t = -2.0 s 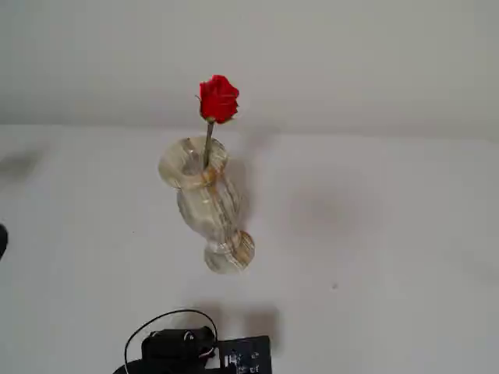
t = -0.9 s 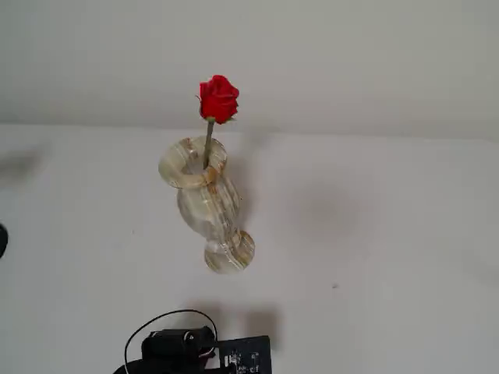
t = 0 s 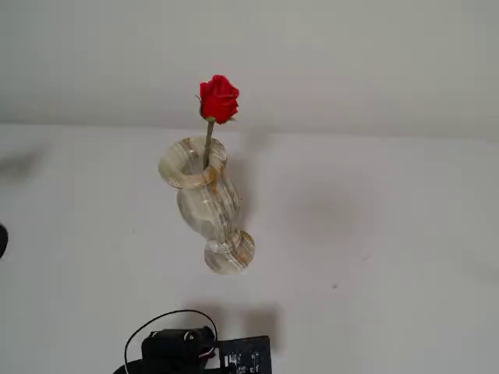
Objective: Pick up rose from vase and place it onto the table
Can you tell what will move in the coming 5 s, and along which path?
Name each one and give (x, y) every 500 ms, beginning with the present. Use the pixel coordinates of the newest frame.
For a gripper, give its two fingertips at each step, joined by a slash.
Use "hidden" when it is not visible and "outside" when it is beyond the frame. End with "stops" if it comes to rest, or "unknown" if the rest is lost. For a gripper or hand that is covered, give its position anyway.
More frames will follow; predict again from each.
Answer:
red rose with long stem: (214, 126) (214, 126) (214, 126) (214, 126) (216, 126) (220, 125) (220, 101) (252, 84) (308, 139) (318, 242) (314, 291)
black robot gripper: outside outside outside (232, 145)/(189, 132) (236, 135)/(202, 125) (241, 118)/(223, 113) (251, 77)/(239, 74) (303, 39)/(289, 38) (360, 103)/(347, 101) (350, 228)/(341, 224) (340, 280)/(332, 276)

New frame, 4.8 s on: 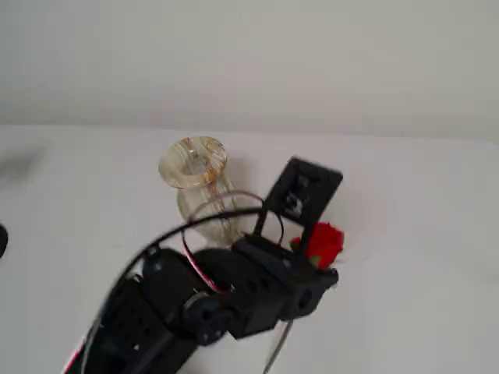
red rose with long stem: (306, 288) (327, 296) (321, 297) (317, 298) (312, 296) (290, 287) (286, 285) stops
black robot gripper: (335, 275)/(327, 271) (348, 288)/(340, 284) (343, 283)/(335, 279) (340, 279)/(329, 273) (341, 275)/(314, 267) (324, 231)/(285, 227) (290, 158)/(259, 153) (219, 187)/(195, 183) outside outside outside

